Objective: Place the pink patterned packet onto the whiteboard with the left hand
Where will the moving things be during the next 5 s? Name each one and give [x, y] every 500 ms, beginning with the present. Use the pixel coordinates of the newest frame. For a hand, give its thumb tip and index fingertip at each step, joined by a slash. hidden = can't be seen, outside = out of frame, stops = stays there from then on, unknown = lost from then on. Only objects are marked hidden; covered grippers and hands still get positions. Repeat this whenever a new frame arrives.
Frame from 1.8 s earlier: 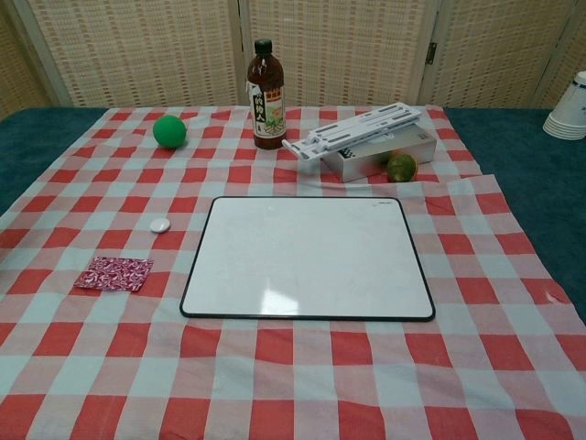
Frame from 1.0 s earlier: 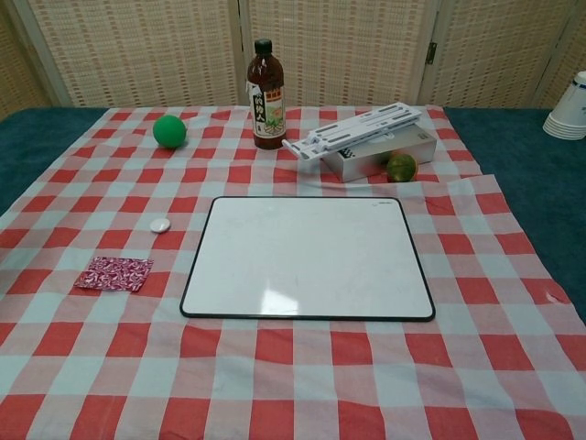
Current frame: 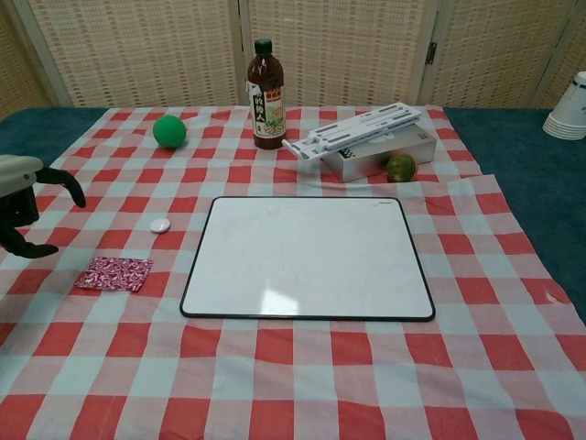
pink patterned packet: [114, 274] [114, 274] [114, 274] [114, 274] [114, 274] [114, 274] [114, 274] [117, 275] [128, 265] [166, 243] [245, 240]
five-fingered robot hand: [56, 249]/[82, 205] [82, 267]/[111, 218] [89, 276]/[117, 227] [92, 281]/[120, 233] [87, 280]/[115, 234] [88, 288]/[114, 246] [89, 290]/[112, 253] [89, 290]/[110, 255] [99, 279]/[119, 246] [138, 256]/[155, 224] [222, 252]/[233, 223]

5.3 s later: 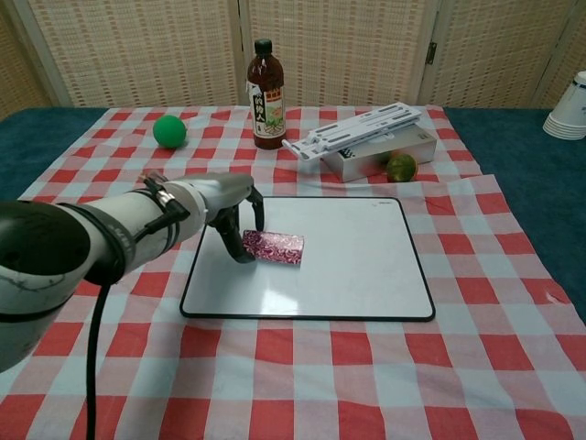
white round magnet: [160, 225] [160, 225] [160, 225] [160, 225] [160, 225] [160, 225] [160, 225] [160, 225] [161, 220] [185, 207] [243, 208]
five-fingered robot hand: [253, 258]/[260, 230] [258, 251]/[265, 221] [221, 243]/[231, 207] [180, 240]/[189, 212] [161, 232]/[172, 205] [157, 232]/[167, 206] [155, 235]/[164, 212] [156, 236]/[164, 216] [159, 229]/[165, 212] [183, 217]/[188, 199] [241, 219]/[246, 199]

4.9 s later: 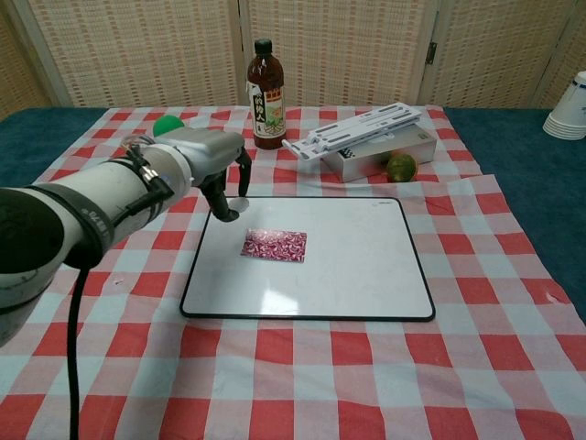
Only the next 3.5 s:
white round magnet: [238, 204] [263, 222] [279, 233] [274, 233] [274, 236] [277, 242] stops
five-fingered robot hand: [236, 215]/[242, 195] [261, 234]/[266, 213] [277, 245]/[281, 224] [273, 245]/[276, 224] [272, 247]/[276, 226] [273, 248]/[278, 224] [258, 222]/[262, 195] [126, 197]/[134, 128]

